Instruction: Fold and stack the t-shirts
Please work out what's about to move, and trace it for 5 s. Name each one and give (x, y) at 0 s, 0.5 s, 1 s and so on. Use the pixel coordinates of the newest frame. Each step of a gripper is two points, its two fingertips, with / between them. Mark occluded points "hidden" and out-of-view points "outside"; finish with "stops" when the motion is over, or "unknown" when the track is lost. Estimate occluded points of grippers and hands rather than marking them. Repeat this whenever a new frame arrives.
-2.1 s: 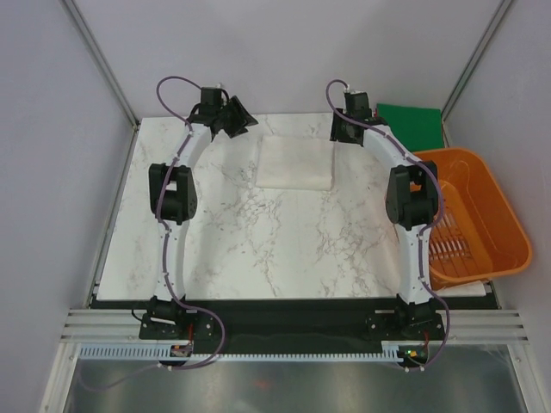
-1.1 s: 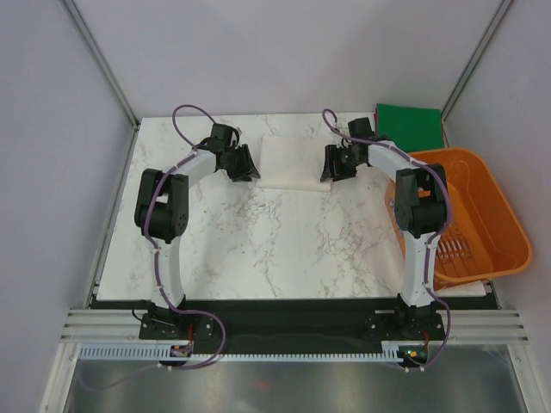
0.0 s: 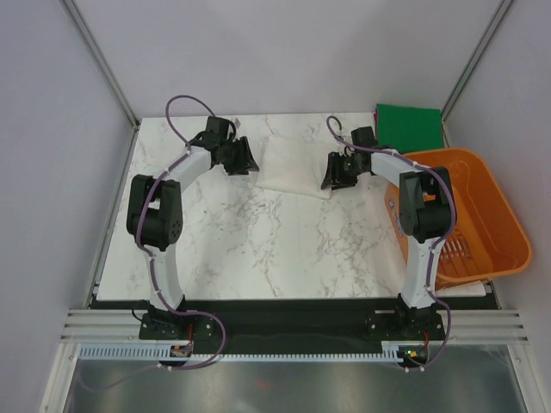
folded white t-shirt: (295, 167) (296, 169) (291, 179) (286, 190) (283, 191) (280, 191) (274, 189) stops
robot's left gripper: (249, 173)/(258, 170) (257, 182)/(259, 182) (251, 192)/(251, 192) (241, 206)/(242, 205) (241, 181)/(248, 178) (253, 203)/(260, 201) (238, 188)/(245, 186) (238, 181)/(246, 178) (236, 185)/(244, 182) stops
robot's right gripper: (322, 187)/(332, 188) (321, 192)/(332, 192) (321, 204)/(321, 204) (319, 216)/(324, 217) (317, 202)/(317, 202) (311, 212)/(314, 213) (315, 173)/(329, 173) (307, 184)/(323, 185) (304, 183)/(320, 186) (305, 183)/(320, 188) (303, 184)/(318, 191)

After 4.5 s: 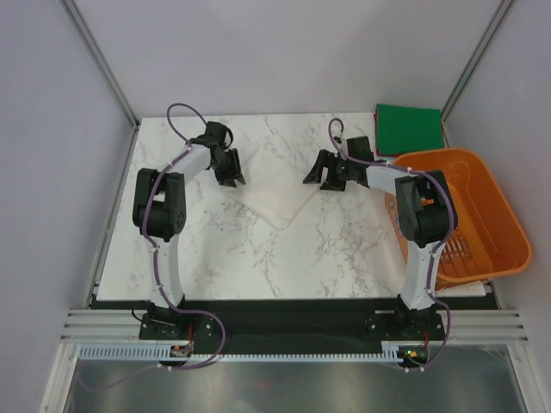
folded white t-shirt: (274, 188) (274, 188) (275, 188) (275, 188) (305, 173) (335, 158) (368, 147) (391, 131) (398, 124) (405, 118) (404, 121)
robot's left gripper: (236, 186)/(244, 183) (237, 186)/(244, 183) (237, 186)/(244, 183) (236, 189)/(245, 185) (225, 189)/(236, 186) (236, 208)/(246, 205) (239, 208)/(249, 205) stops
robot's right gripper: (305, 183)/(320, 188) (303, 184)/(318, 191) (303, 184)/(318, 190) (312, 188)/(312, 188) (323, 163)/(323, 163) (363, 135)/(363, 135) (399, 124)/(399, 124) (413, 103)/(413, 103) (422, 99)/(422, 99) (436, 90)/(436, 90) (436, 96)/(436, 96)

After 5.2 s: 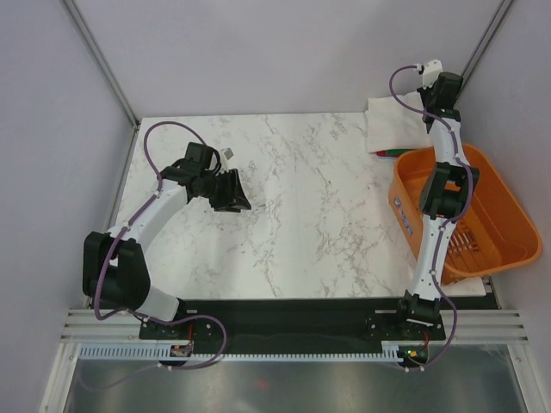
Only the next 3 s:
robot's left gripper: (241, 209)/(250, 207) (240, 209)/(249, 207) (243, 186)/(252, 185) (230, 179)/(250, 181) (218, 188)/(238, 194) (220, 193)/(240, 199) (220, 194)/(240, 201)
robot's right gripper: (435, 99)/(435, 99) (433, 99)/(458, 94) (401, 77)/(436, 79) (359, 160)/(386, 166) (359, 184)/(385, 189) (359, 190)/(385, 196) (358, 193)/(384, 200)

